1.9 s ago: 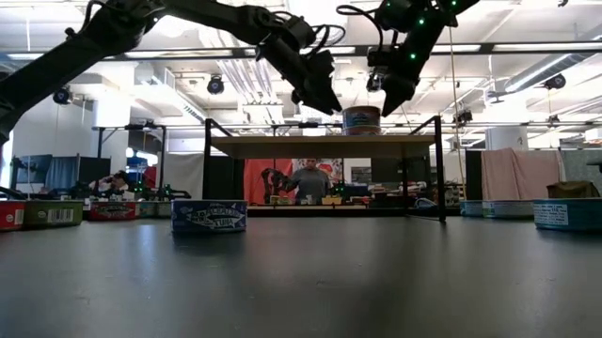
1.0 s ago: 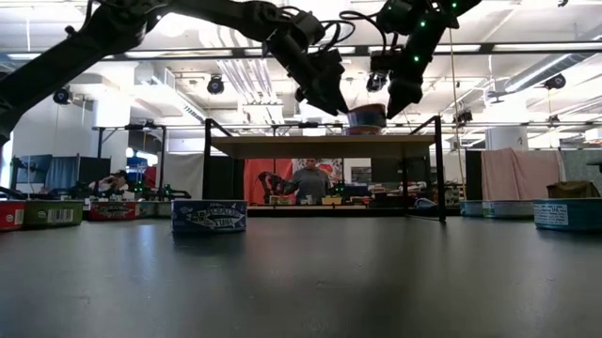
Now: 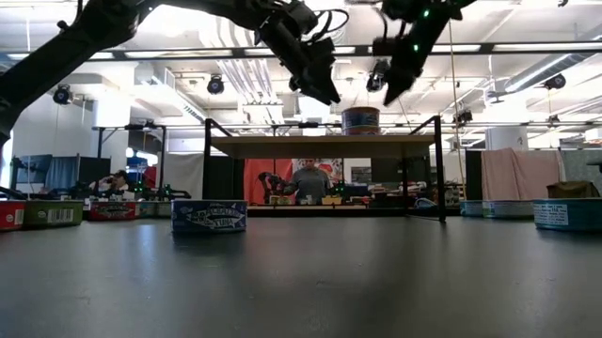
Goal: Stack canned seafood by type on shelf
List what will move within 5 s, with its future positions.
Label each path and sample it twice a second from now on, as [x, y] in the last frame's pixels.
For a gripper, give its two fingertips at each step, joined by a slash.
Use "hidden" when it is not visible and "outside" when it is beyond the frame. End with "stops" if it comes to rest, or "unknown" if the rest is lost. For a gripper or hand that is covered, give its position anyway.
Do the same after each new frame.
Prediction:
pink can with blue label: [360, 117] [360, 117] [362, 118] [372, 119] [373, 119] [380, 118] [387, 119] stops
pink can with blue label: [362, 134] [362, 134] [363, 134] [373, 135] [374, 135] [380, 134] [387, 135] stops
left gripper: [330, 104]/[340, 102] [322, 50]/[332, 44] [311, 41]/[320, 34] [295, 17]/[303, 9] [281, 7]/[287, 0] [280, 8]/[286, 1] outside outside outside outside outside
right gripper: [384, 106]/[388, 103] [358, 104]/[363, 105] [356, 114]/[362, 115] [368, 114]/[374, 115] [365, 106]/[369, 107] [368, 112]/[373, 113] [374, 115]/[380, 116] [375, 115]/[381, 116] [372, 105]/[378, 106] [362, 63]/[366, 65] [354, 23]/[357, 26]

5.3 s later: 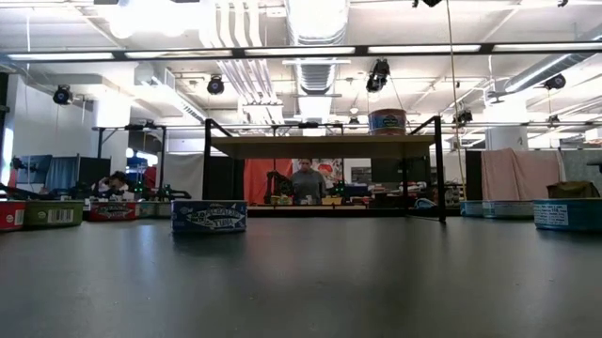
dark blue tuna can: [209, 217] [209, 217] [209, 217] [209, 217] [209, 217] [217, 218] [198, 216] [172, 224] [167, 229] [167, 229] [187, 227]
left gripper: outside outside outside [157, 68]/[152, 40] [140, 164]/[146, 161] [166, 203]/[173, 199] [178, 218]/[195, 212] [129, 210]/[147, 206] [40, 178]/[74, 136] [30, 154]/[52, 91] [78, 188]/[82, 145]
right gripper: outside outside [346, 161]/[353, 163] [348, 193]/[357, 194] [253, 177]/[292, 176] [238, 213]/[266, 203] [224, 180]/[257, 187] [260, 146]/[292, 163] [238, 92]/[282, 148] [276, 20]/[291, 113] [285, 95]/[284, 148]

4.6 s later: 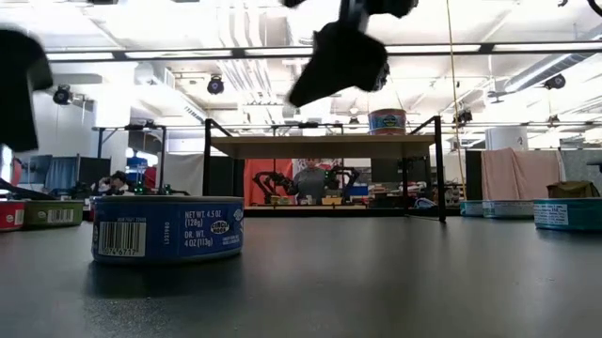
dark blue tuna can: [167, 229] [191, 227] [215, 224] [209, 221] [181, 228] [124, 205] [170, 227] [169, 227] [182, 226] [194, 225] [198, 225]
left gripper: [33, 149]/[51, 84] [90, 197]/[90, 160] [147, 245]/[129, 235] [72, 249]/[84, 233] [98, 248]/[112, 235] [193, 225]/[202, 218] [125, 170]/[134, 161] [77, 224]/[107, 210] [96, 232]/[118, 217] [104, 239]/[122, 222] [83, 243]/[108, 226]
right gripper: [288, 6]/[294, 105] [285, 118]/[282, 159] [281, 230]/[269, 212] [289, 219]/[274, 205] [206, 247]/[224, 231] [125, 212]/[229, 228] [183, 249]/[235, 232] [189, 255]/[218, 237] [197, 256]/[221, 237] [205, 256]/[225, 237] [208, 252]/[228, 235]

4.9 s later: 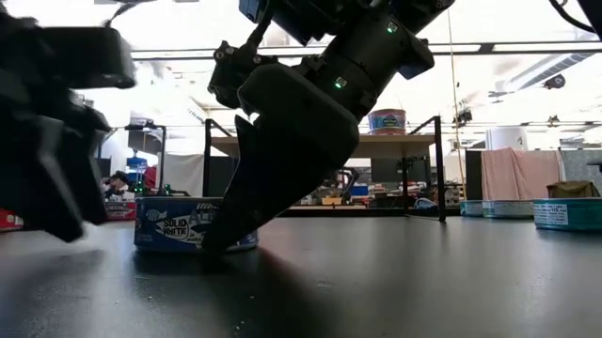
dark blue tuna can: [197, 225] [203, 224] [205, 217] [230, 139] [273, 62] [287, 65] [294, 81] [305, 97] [315, 112] [321, 123] [323, 127]
left gripper: [73, 241]/[100, 223] [123, 249]/[140, 234] [134, 249]/[153, 235] [134, 185]/[151, 177] [148, 85]/[155, 82] outside outside outside [231, 30]/[240, 9] [268, 43]/[277, 24] [302, 77]/[310, 64]
right gripper: [208, 253]/[228, 236] [209, 250]/[230, 235] [196, 245]/[248, 226] [214, 151]/[266, 162] [249, 63]/[297, 91] [264, 65]/[307, 90] [273, 83]/[313, 103] [287, 101]/[326, 114] [298, 119]/[337, 125] [305, 131]/[343, 134] [309, 136]/[347, 135]

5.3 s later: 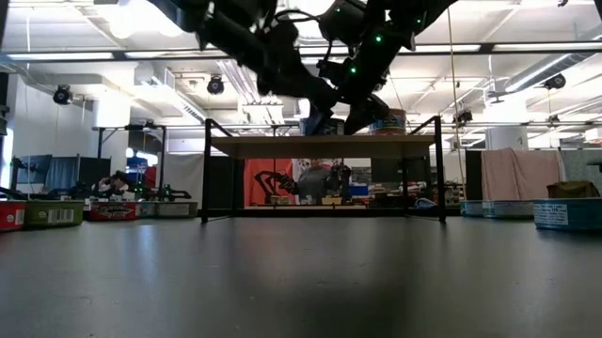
dark blue tuna can: [322, 127] [320, 127] [298, 118] [299, 130] [269, 138] [254, 140] stops
left gripper: [325, 103]/[334, 96] [322, 99]/[331, 94] [295, 119]/[305, 113] [286, 129]/[299, 123] [266, 136]/[274, 132] [249, 136]/[256, 133] [243, 124]/[248, 121] [237, 92]/[241, 89] outside outside outside
right gripper: [309, 136]/[345, 135] [306, 135]/[343, 135] [288, 118]/[318, 131] [291, 115]/[322, 130] [303, 19]/[319, 34] outside outside outside [432, 14]/[455, 39] [452, 28]/[483, 76] [462, 85]/[483, 103]

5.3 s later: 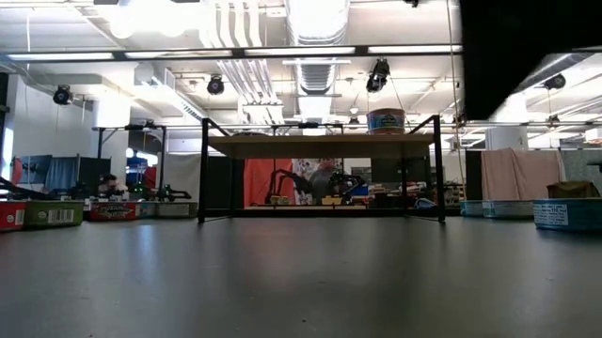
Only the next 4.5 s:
dark blue tuna can: hidden hidden hidden hidden [66, 238] [66, 238] [66, 238] [149, 229] [165, 226] [181, 223]
left gripper: outside outside outside outside outside outside [39, 156]/[122, 54] [115, 208]/[196, 112] [192, 136]/[241, 78] [270, 64]/[287, 44]
right gripper: [468, 119]/[483, 118] [412, 14]/[420, 16] outside outside outside outside outside outside outside outside

